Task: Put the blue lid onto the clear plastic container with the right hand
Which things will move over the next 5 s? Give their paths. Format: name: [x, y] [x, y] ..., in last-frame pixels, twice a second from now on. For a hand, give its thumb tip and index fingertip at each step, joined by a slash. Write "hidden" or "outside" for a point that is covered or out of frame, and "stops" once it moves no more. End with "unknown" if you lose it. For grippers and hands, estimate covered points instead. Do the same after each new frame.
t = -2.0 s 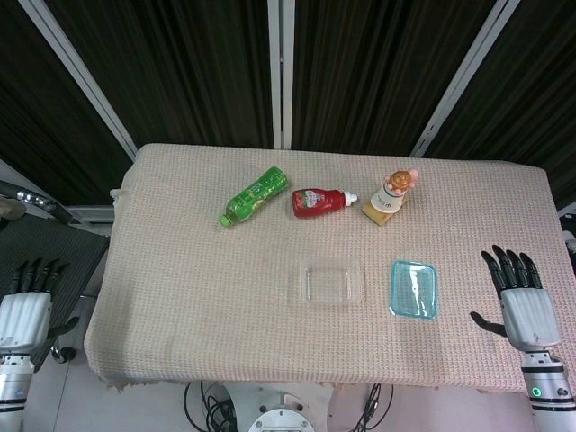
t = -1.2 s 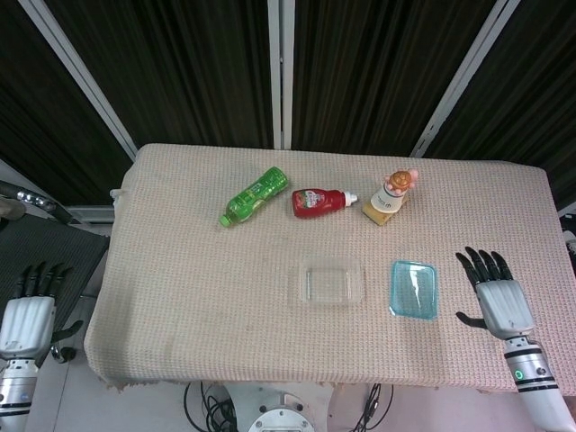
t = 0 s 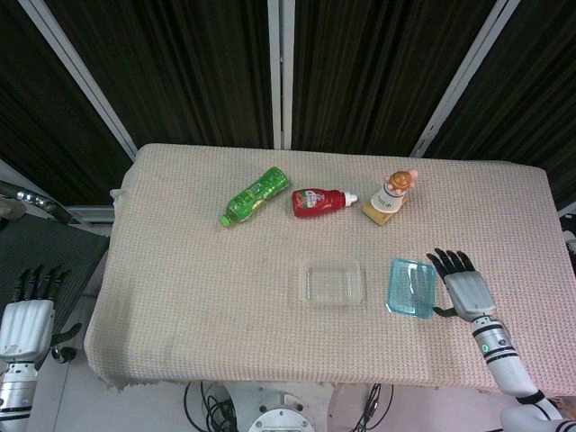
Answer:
blue plastic lid: [411, 288] [383, 267] [369, 262] [370, 263] [381, 270] [388, 276] [388, 276] [388, 275] [390, 273] [394, 271] [365, 274]
right robot hand: [433, 309]/[428, 255] [394, 291]/[383, 239] [365, 278]/[355, 232] [367, 261]/[353, 229] [382, 263]/[368, 234] [390, 293]/[382, 245] [385, 303]/[379, 249] [384, 300]/[376, 247] [384, 297]/[378, 244] [388, 297]/[382, 241] [362, 302]/[351, 245]

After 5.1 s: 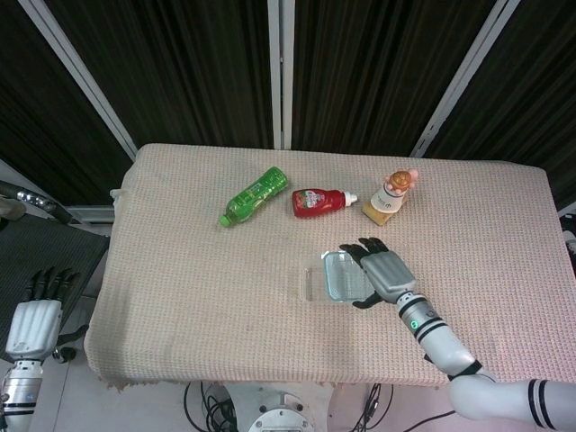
blue plastic lid: [355, 275] [328, 282] stops
right robot hand: [353, 303]/[340, 247] [325, 308]/[315, 253] [321, 305]/[313, 251] [325, 306]/[319, 252] [327, 305]/[320, 251] [326, 305]/[320, 250] [327, 307]/[320, 250] [328, 306]/[318, 253] [326, 298]/[315, 254] [318, 296]/[308, 257] [316, 293]/[308, 261]

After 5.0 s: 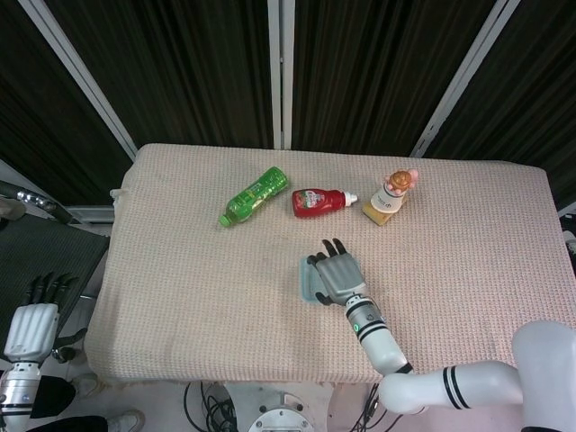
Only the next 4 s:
right robot hand: [316, 293]/[308, 261] [316, 293]/[309, 264] [320, 300]/[311, 269] [324, 311]/[313, 274] [342, 307]/[333, 269] [341, 296]/[335, 264] [343, 298]/[337, 263] [342, 295]/[336, 262] [347, 300]/[338, 261]

